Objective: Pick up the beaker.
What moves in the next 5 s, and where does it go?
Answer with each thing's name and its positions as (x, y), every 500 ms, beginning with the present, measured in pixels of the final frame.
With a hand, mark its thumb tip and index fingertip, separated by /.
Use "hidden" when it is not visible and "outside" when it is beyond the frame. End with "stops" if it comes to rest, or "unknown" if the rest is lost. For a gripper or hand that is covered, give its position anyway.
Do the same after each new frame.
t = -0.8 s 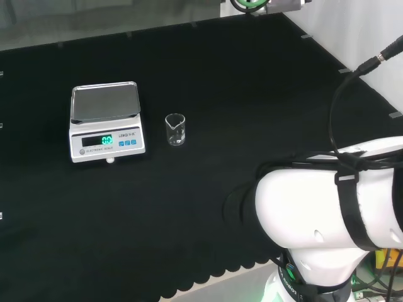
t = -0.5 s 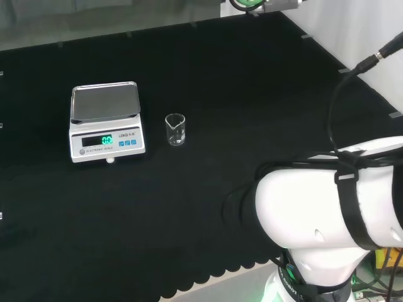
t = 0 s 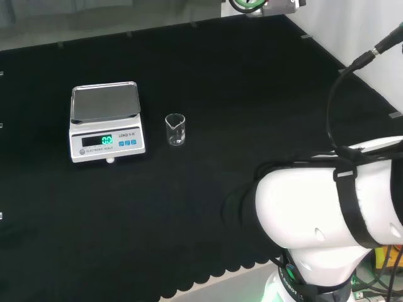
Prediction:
white and silver robot hand: outside outside outside outside (156, 52)/(208, 69) (154, 69)/(203, 83) (154, 83)/(198, 94) (157, 102)/(195, 110) (157, 116)/(192, 122) (156, 126)/(189, 130) (159, 132)/(186, 134)

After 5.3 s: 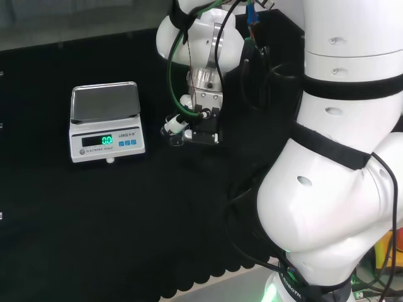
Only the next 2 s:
small clear glass beaker: (176, 130) (174, 131) (171, 121) (168, 103) (169, 96)
white and silver robot hand: (163, 132)/(184, 135) (160, 133)/(180, 134) (157, 123)/(178, 125) (154, 105)/(178, 108) (154, 97)/(179, 96)

